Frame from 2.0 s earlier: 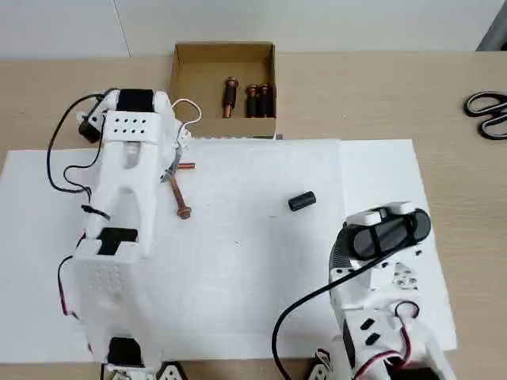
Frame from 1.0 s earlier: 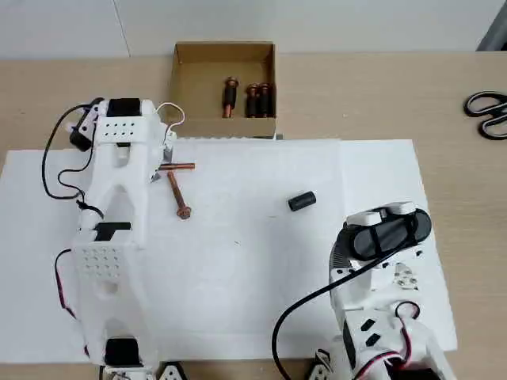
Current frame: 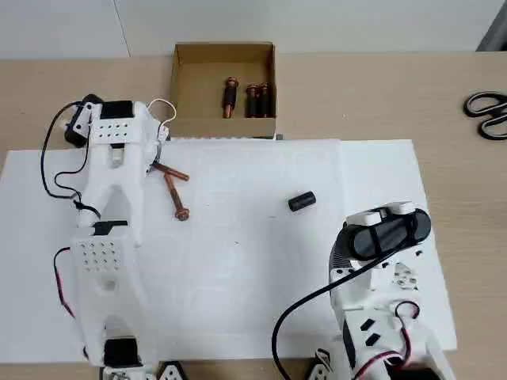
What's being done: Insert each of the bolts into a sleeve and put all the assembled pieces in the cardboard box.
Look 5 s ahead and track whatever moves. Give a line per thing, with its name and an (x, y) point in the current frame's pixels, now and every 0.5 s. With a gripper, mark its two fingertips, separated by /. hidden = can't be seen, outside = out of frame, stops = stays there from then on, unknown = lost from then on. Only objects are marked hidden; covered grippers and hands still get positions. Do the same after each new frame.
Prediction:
copper bolt: (165, 169) (151, 120) (136, 72) (134, 95) (140, 166) (164, 198) (202, 210) (220, 219) (226, 226) (232, 233) (245, 241)
black sleeve: hidden hidden hidden hidden hidden (279, 255) (259, 254) (254, 256) (252, 255) (251, 253) (256, 252)
left gripper: (147, 169)/(152, 161) (128, 111)/(138, 102) (110, 52)/(124, 44) (107, 76)/(123, 68) (113, 154)/(129, 147) (136, 190)/(151, 181) (174, 200)/(191, 193) (194, 208)/(211, 202) (202, 213)/(219, 209) (209, 221)/(227, 218) (218, 231)/(238, 232)
right gripper: (345, 226)/(363, 222) (345, 226)/(363, 222) (345, 226)/(363, 222) (334, 231)/(351, 227) (314, 241)/(330, 234) (282, 258)/(296, 246) (254, 261)/(267, 248) (249, 264)/(262, 250) (248, 264)/(261, 250) (247, 262)/(260, 248) (251, 259)/(264, 246)

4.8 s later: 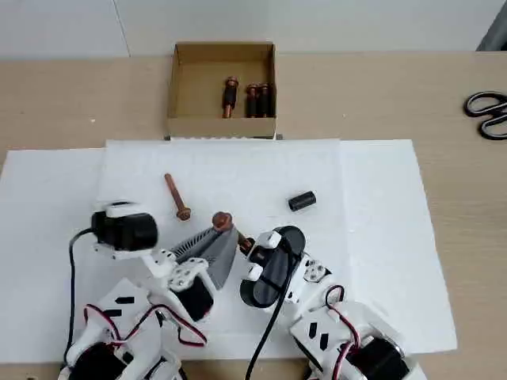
copper bolt: (238, 237) (256, 246) (273, 244) (288, 226) (303, 207) (268, 128) (241, 65) hidden (207, 113) (204, 118) (204, 118)
black sleeve: (252, 251) (262, 252) (269, 253) hidden hidden hidden (236, 69) (212, 83) (208, 114) (206, 119) (206, 119)
left gripper: (215, 227)/(233, 226) (222, 238)/(245, 241) (216, 238)/(239, 243) (190, 224)/(207, 225) (165, 209)/(174, 207) stops
right gripper: (248, 260)/(261, 246) (255, 259)/(269, 246) (266, 250)/(280, 239) (280, 231)/(295, 222) (294, 212)/(311, 205) (260, 134)/(277, 128) (228, 73)/(244, 67) (207, 84)/(225, 76) (212, 105)/(236, 95) (224, 118)/(248, 110) (241, 118)/(264, 115)

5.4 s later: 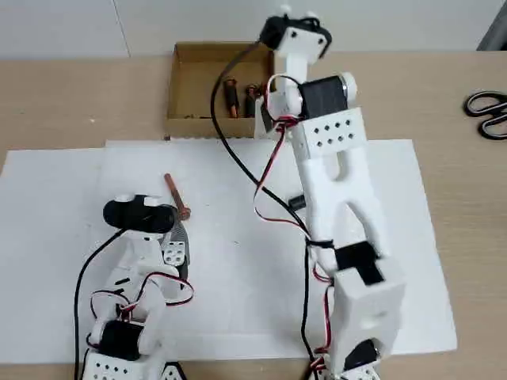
black sleeve: (302, 201) (302, 201) (302, 201) (302, 203) (302, 205) (298, 205) (291, 207) (287, 218) (285, 223) (283, 223) (282, 211)
right gripper: (265, 127)/(286, 129) (299, 173)/(322, 173) (290, 181)/(312, 178) (289, 190)/(311, 188) (290, 198)/(312, 198) (287, 200)/(310, 202) (283, 201)/(306, 203) (278, 210)/(301, 211) (275, 215)/(298, 215) (274, 219)/(292, 219) (273, 208)/(290, 208)

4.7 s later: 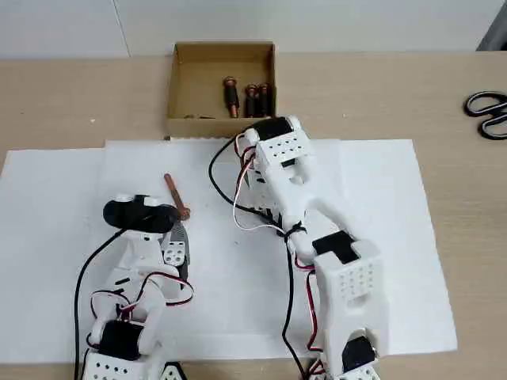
copper bolt: (177, 197) (177, 197) (177, 197) (177, 197) (177, 197) (177, 197) (177, 197) (177, 197) (176, 197) (167, 184) (153, 173)
black sleeve: (283, 223) (281, 203) (280, 184) (317, 185) (370, 212) (400, 246) (414, 251) stops
left gripper: (165, 209)/(174, 207) (165, 209)/(174, 207) (165, 209)/(174, 207) (158, 208)/(168, 206) (148, 195)/(160, 193) (148, 159)/(164, 155) (156, 194)/(178, 188) (162, 205)/(186, 197) (166, 207)/(185, 201) (166, 192)/(175, 184) (155, 180)/(159, 169)
right gripper: (274, 220)/(290, 220) (273, 200)/(289, 200) (271, 180)/(288, 179) (308, 186)/(326, 185) (360, 216)/(380, 217) (391, 244)/(410, 250) (403, 247)/(423, 254) stops

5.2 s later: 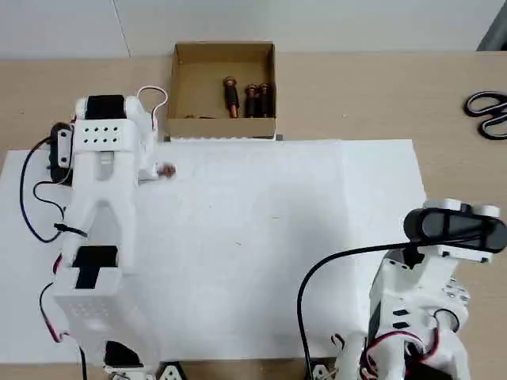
copper bolt: (148, 170) (154, 187) (154, 187) (154, 187) (154, 187) (154, 187) (155, 186) (156, 181) (157, 179) (157, 179) (156, 169)
left gripper: (151, 177)/(153, 165) (139, 180)/(151, 145) (123, 188)/(145, 169) (125, 190)/(140, 183) (122, 176)/(128, 181) (125, 170)/(129, 184) (147, 173)/(150, 193) (157, 173)/(159, 195) (161, 168)/(163, 188) (160, 159)/(163, 174) (165, 160)/(168, 172)

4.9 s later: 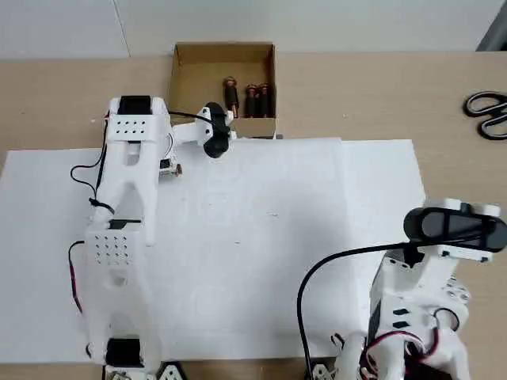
copper bolt: (156, 173) (158, 152) (170, 117) hidden (161, 218) (184, 219) (209, 220) (225, 220) (229, 226) (230, 228) (242, 248)
black sleeve: (413, 254) (413, 254) (387, 248) (349, 241) (330, 246) (304, 249) (278, 246) (260, 244) (260, 244) (254, 249) (253, 252)
left gripper: (165, 164)/(167, 176) (168, 144)/(171, 156) (177, 109)/(183, 120) (155, 133)/(168, 141) (142, 187)/(160, 188) (167, 205)/(186, 201) (189, 206)/(209, 201) (201, 207)/(223, 200) (208, 211)/(230, 207) (209, 213)/(231, 208) (222, 234)/(239, 236)
right gripper: (402, 250)/(422, 256) (402, 250)/(422, 256) (377, 244)/(396, 246) (339, 238)/(357, 235) (320, 246)/(337, 239) (294, 252)/(311, 242) (270, 252)/(285, 240) (253, 251)/(268, 238) (253, 251)/(268, 238) (248, 256)/(262, 244) (246, 258)/(261, 246)

